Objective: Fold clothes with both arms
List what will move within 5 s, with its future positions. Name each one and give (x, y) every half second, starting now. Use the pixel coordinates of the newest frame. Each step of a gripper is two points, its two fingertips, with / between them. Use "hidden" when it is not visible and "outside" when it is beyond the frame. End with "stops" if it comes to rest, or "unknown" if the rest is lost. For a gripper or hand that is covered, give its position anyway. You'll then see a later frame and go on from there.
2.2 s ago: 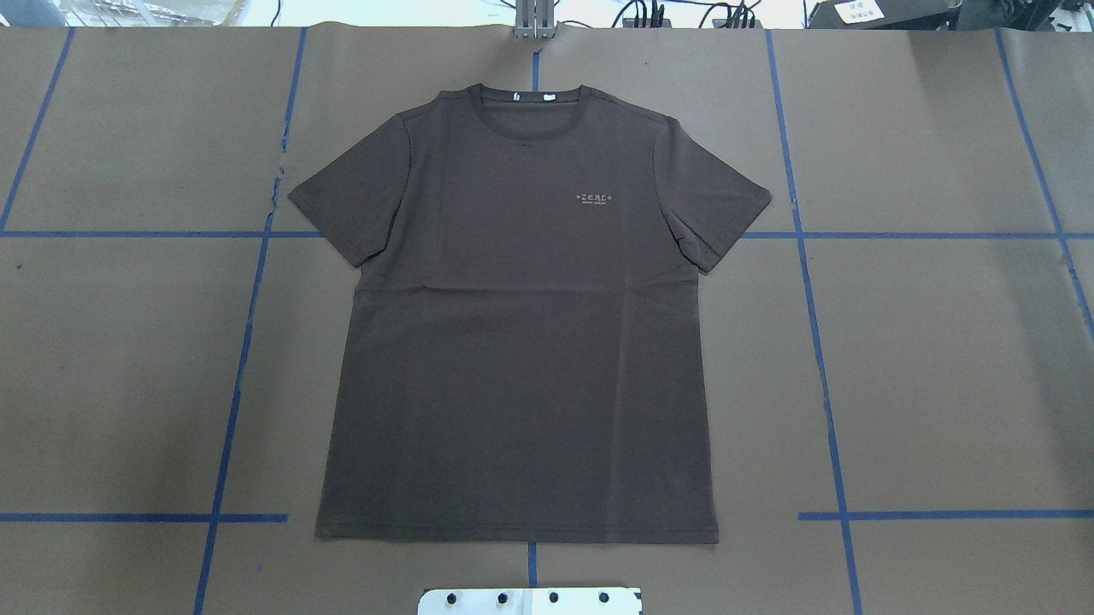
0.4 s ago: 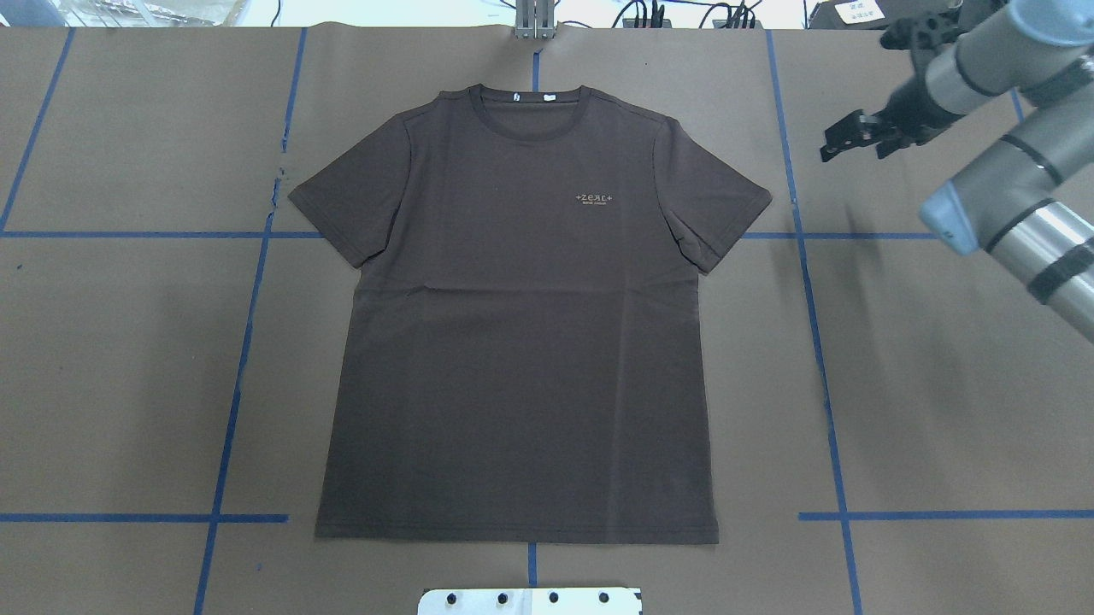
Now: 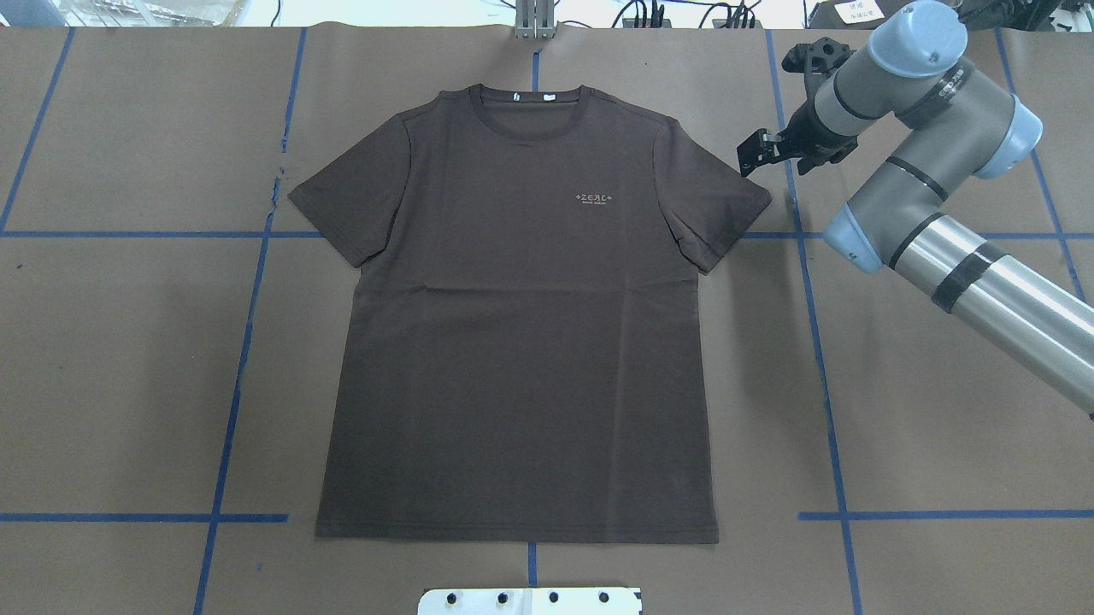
robot's left gripper: outside outside outside outside outside outside outside outside/(23, 95) (146, 112)/(207, 116) (247, 155)/(305, 151) (273, 187)/(328, 183)
robot's right gripper: (745, 172)/(798, 170) (733, 195)/(786, 192) (738, 204)/(779, 201) (747, 201)/(767, 199) (735, 187)/(736, 187) (649, 166)/(650, 166) (604, 180)/(606, 180) (593, 184)/(620, 181) (665, 187)/(728, 185) (749, 180)/(813, 173) (750, 179)/(813, 172)

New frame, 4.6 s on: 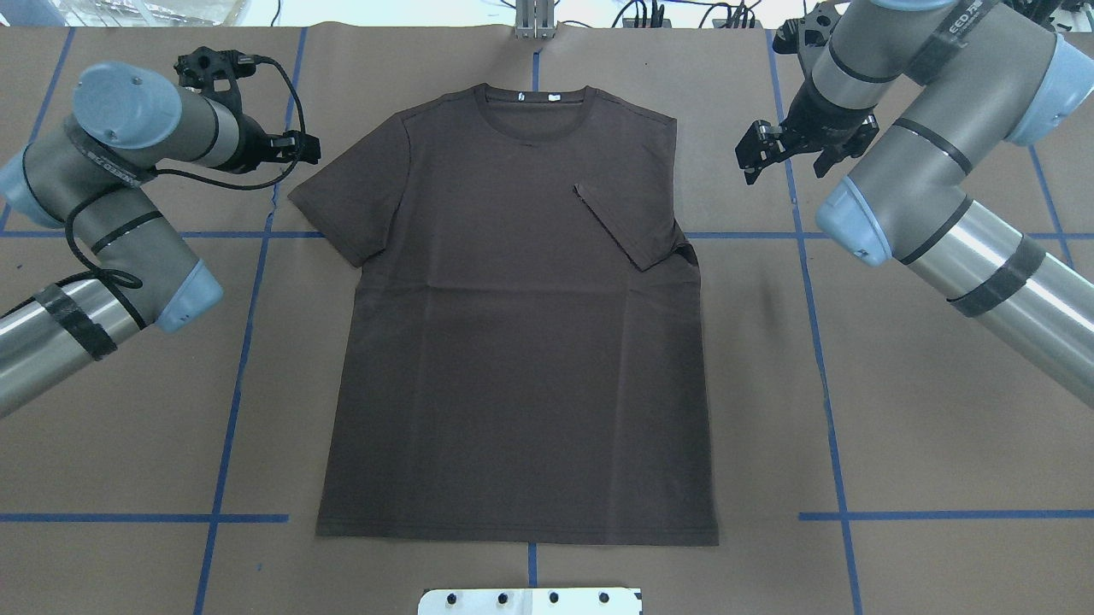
robot's left gripper: (258, 165)/(314, 161) (275, 190)/(330, 187) (279, 195)/(325, 192) (280, 196)/(321, 194) (296, 193)/(311, 192) (318, 182)/(320, 182) (384, 149)/(385, 148) (439, 169)/(443, 168) (435, 170)/(478, 157) (362, 210)/(426, 199) (317, 229)/(384, 223)
robot's right gripper: (750, 180)/(814, 173) (749, 178)/(813, 171) (747, 177)/(810, 171) (746, 178)/(810, 172) (746, 178)/(810, 172) (746, 178)/(810, 172) (744, 179)/(808, 172) (745, 180)/(809, 174) (735, 187)/(798, 183) (717, 243)/(779, 247) (681, 398)/(746, 410)

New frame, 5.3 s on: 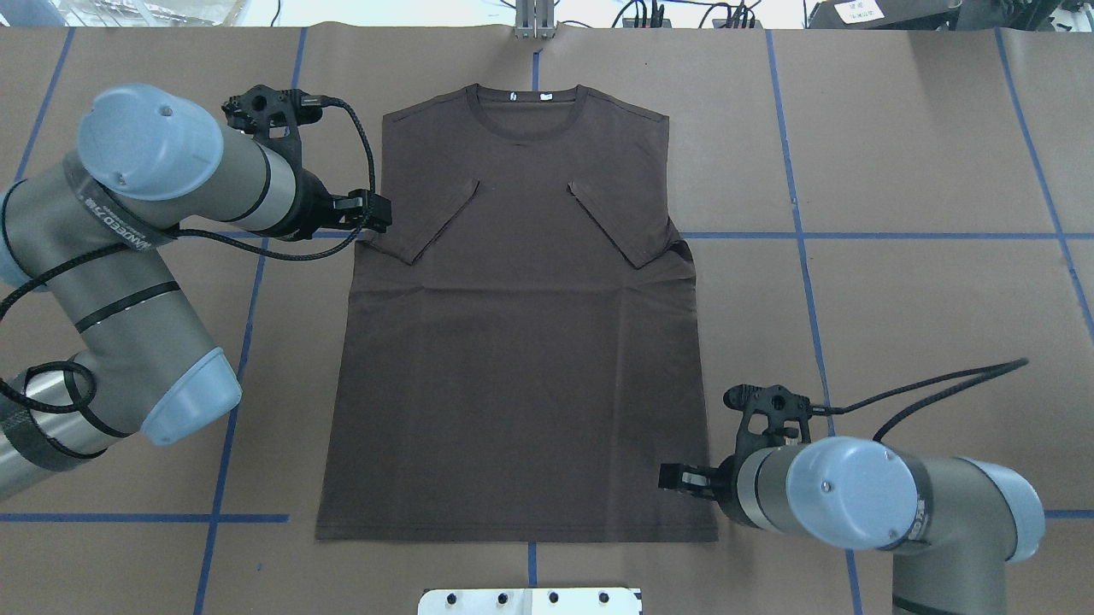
robot's left gripper: (314, 231)/(381, 225) (313, 230)/(381, 225) (313, 230)/(381, 225) (313, 230)/(380, 225) (312, 230)/(379, 225) (311, 231)/(379, 225) (306, 304)/(372, 286) (304, 476)/(370, 446) (306, 535)/(370, 503) (297, 536)/(356, 506) (299, 533)/(347, 509)
robot's right gripper: (675, 478)/(742, 491) (677, 521)/(744, 533) (675, 524)/(737, 535) (681, 516)/(738, 527) (691, 515)/(727, 522) (706, 521)/(708, 522) (700, 509)/(702, 509) (694, 495)/(696, 495) (691, 491)/(693, 492) stops

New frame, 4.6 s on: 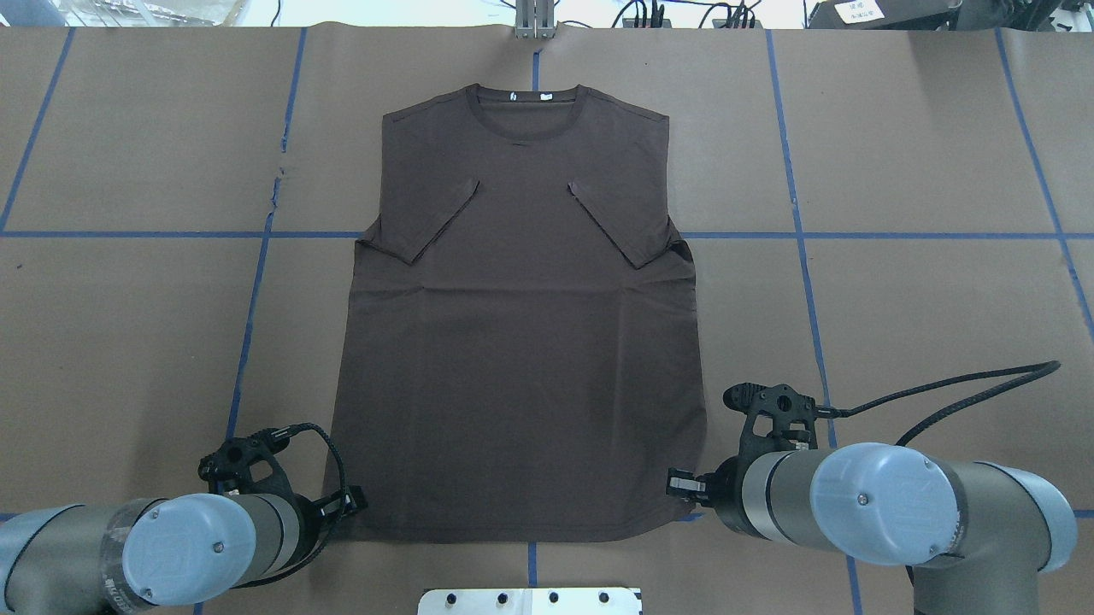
dark brown T-shirt: (521, 323) (518, 324) (515, 326) (515, 336) (524, 350) (536, 366) (537, 335) (535, 295) (534, 265) (535, 253) (535, 249)
robot's left gripper: (295, 535)/(353, 506) (306, 531)/(342, 512) (325, 523)/(330, 521) (321, 529)/(323, 528) (331, 555)/(332, 554) (348, 545)/(350, 545) (350, 402)/(352, 402) (346, 293)/(347, 293) (350, 209)/(351, 208) (345, 190)/(347, 189) (363, 178)/(365, 177)
robot's right gripper: (689, 490)/(691, 490) (693, 482)/(695, 482) (696, 476)/(698, 477) (709, 480)/(711, 480) (751, 553)/(753, 553) (764, 514)/(766, 514) (722, 359)/(723, 359) (712, 226)/(713, 227) (702, 174)/(704, 174) (706, 142)/(708, 142) (688, 127)/(689, 127)

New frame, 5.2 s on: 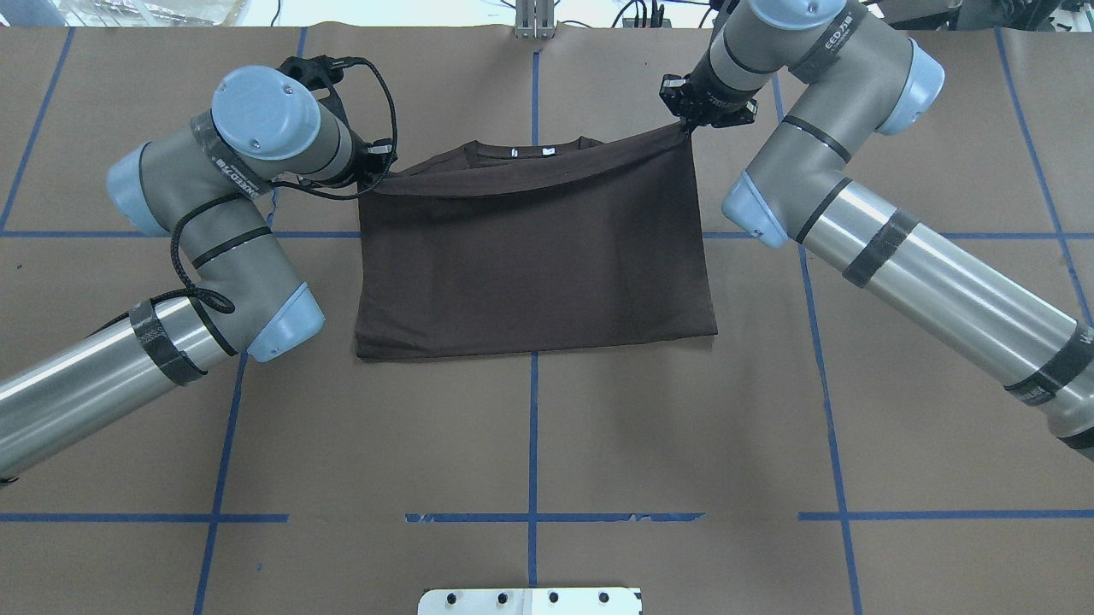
dark brown T-shirt: (535, 249) (533, 253) (533, 253) (533, 253) (533, 253) (533, 253) (549, 267) (600, 313) (625, 349) (650, 384) (663, 403)
robot's left gripper: (365, 177)/(366, 176) (362, 169)/(374, 166) (343, 156)/(400, 141) (345, 151)/(407, 134) (347, 148)/(410, 131) (347, 148)/(410, 131) (349, 149)/(411, 131) (355, 151)/(418, 132) (372, 178)/(435, 157) (403, 308)/(464, 279) (439, 414)/(487, 382)
robot's right gripper: (686, 127)/(688, 127) (684, 128)/(690, 130) (657, 143)/(708, 158) (681, 275)/(739, 289) (682, 318)/(734, 328) (691, 322)/(721, 327) (711, 332)/(712, 332) (786, 461)/(787, 461) (814, 587)/(830, 586) (733, 474)/(793, 478) (708, 373)/(772, 384)

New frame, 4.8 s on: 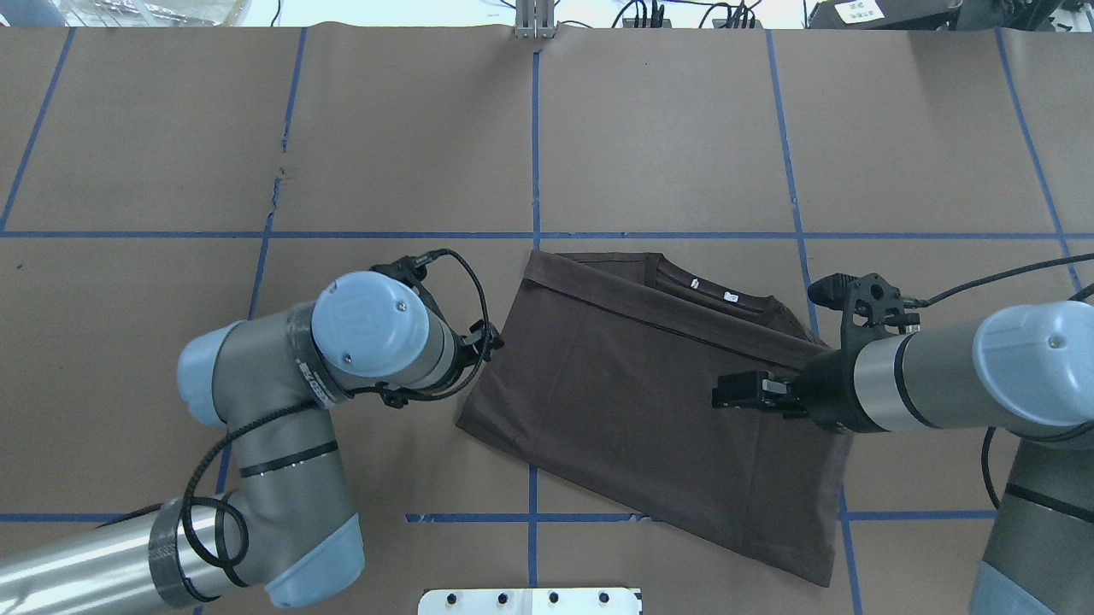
dark brown T-shirt: (663, 403) (663, 403) (663, 403) (663, 403) (657, 397) (624, 374) (574, 341) (567, 323) (559, 304) (554, 290) (554, 290)
robot's left gripper: (429, 387)/(484, 355) (443, 418)/(484, 390) (452, 422)/(481, 400) (466, 416)/(472, 412) (465, 401)/(466, 401) (423, 314)/(424, 313) (410, 218)/(411, 218) (439, 153)/(439, 153) (472, 132)/(474, 131) (449, 116)/(495, 100) (418, 129)/(477, 111)
robot's right gripper: (715, 399)/(780, 408) (706, 364)/(771, 376) (708, 359)/(772, 372) (710, 357)/(774, 370) (713, 353)/(777, 366) (715, 351)/(780, 365) (719, 347)/(783, 361) (720, 344)/(783, 359) (719, 344)/(783, 359) (723, 344)/(786, 358) (691, 339)/(758, 344)

